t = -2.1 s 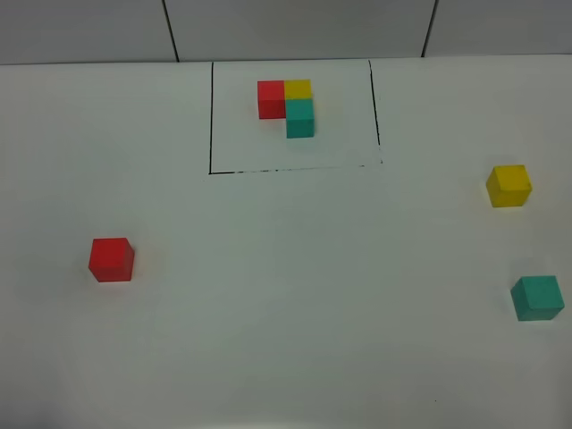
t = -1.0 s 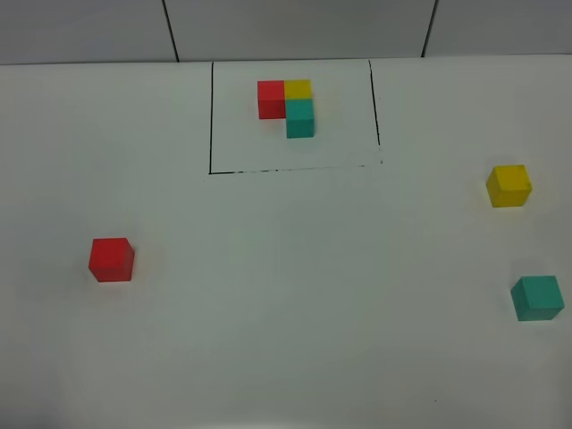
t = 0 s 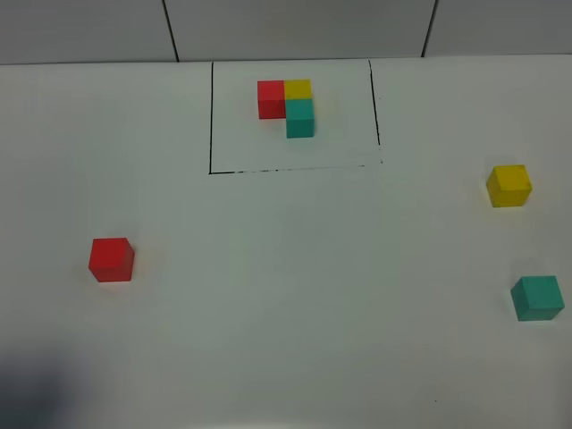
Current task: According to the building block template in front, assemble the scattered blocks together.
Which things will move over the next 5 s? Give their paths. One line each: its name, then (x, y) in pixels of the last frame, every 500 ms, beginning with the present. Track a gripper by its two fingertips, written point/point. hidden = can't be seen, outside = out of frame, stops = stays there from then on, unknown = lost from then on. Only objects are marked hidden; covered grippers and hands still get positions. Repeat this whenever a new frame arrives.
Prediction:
red cube: (112, 259) (112, 259) (112, 259) (112, 259) (112, 259) (109, 260) (105, 262) (159, 229) (270, 197) (306, 193) (305, 208)
left gripper: outside outside (117, 258)/(46, 260) (122, 247)/(51, 251) (131, 254)/(63, 258) (130, 264)/(74, 267) (126, 274)/(85, 276) (173, 243)/(146, 231) (273, 220)/(262, 194) (305, 217)/(304, 189) (302, 232)/(303, 203)

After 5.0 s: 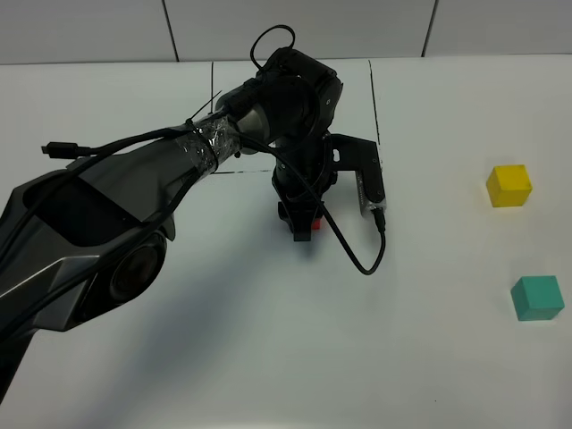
left gripper: (302, 232)/(303, 203) (301, 234)/(303, 201) (301, 239)/(303, 194) (298, 185)/(287, 152) (247, 134)/(215, 109) (126, 103)/(63, 75) (15, 160)/(4, 148) outside outside outside outside

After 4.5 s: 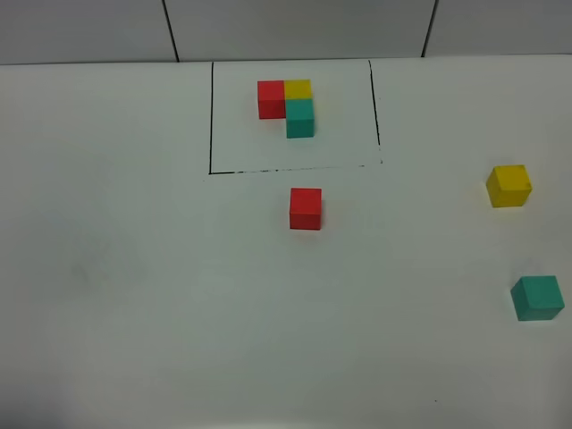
yellow cube: (509, 186) (509, 186) (509, 186) (509, 186) (509, 186) (509, 186) (509, 186) (509, 186) (508, 186) (481, 191) (429, 202)
right gripper: outside outside outside outside outside outside (517, 191)/(570, 184) (488, 189)/(556, 181) (486, 200)/(536, 194) (472, 206)/(498, 197) (429, 219)/(438, 199)

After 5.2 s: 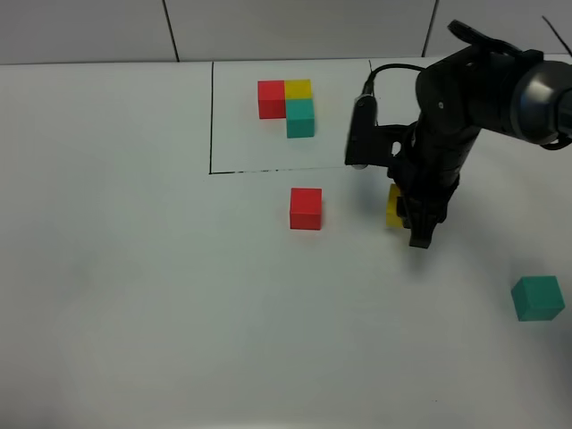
yellow cube: (404, 206) (378, 206) (356, 206) (349, 208) (342, 210) stops
right gripper: (408, 224)/(409, 199) (384, 223)/(383, 198) (363, 223)/(362, 198) (356, 226)/(355, 201) (349, 227)/(350, 202) (345, 228)/(346, 203) (348, 229)/(345, 204) (351, 230)/(344, 205) (354, 237)/(346, 199) (372, 220)/(367, 180) (473, 244)/(509, 215)

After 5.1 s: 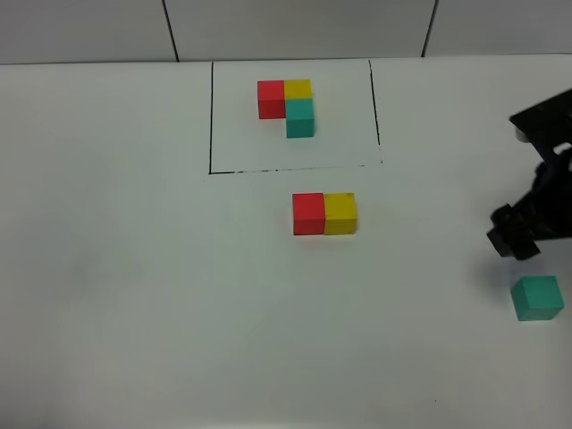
teal cube: (537, 298) (537, 298) (536, 298) (507, 294) (400, 272) (342, 254) (344, 249) (341, 246) (340, 242) stops
right gripper: (502, 252)/(550, 227) (530, 284)/(570, 277) (513, 309)/(567, 305) (488, 312)/(528, 311) (382, 290)/(422, 287) (323, 271)/(362, 267) (325, 267)/(364, 264) (322, 264)/(361, 261) (321, 259)/(359, 258) (322, 257)/(359, 256) (308, 256)/(374, 251)

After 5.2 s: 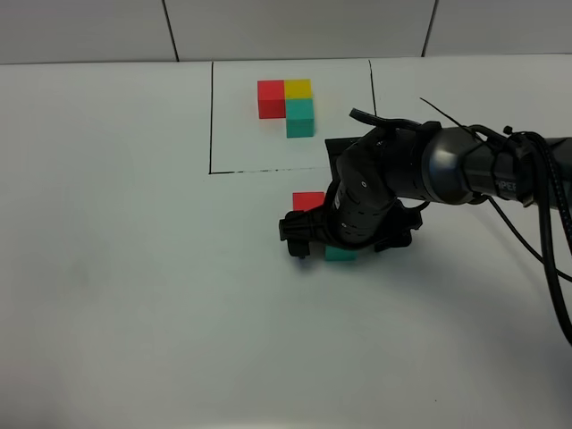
right gripper: (301, 256)/(380, 249) (358, 181)/(435, 164) (565, 113)/(570, 105) outside outside outside outside outside outside outside outside

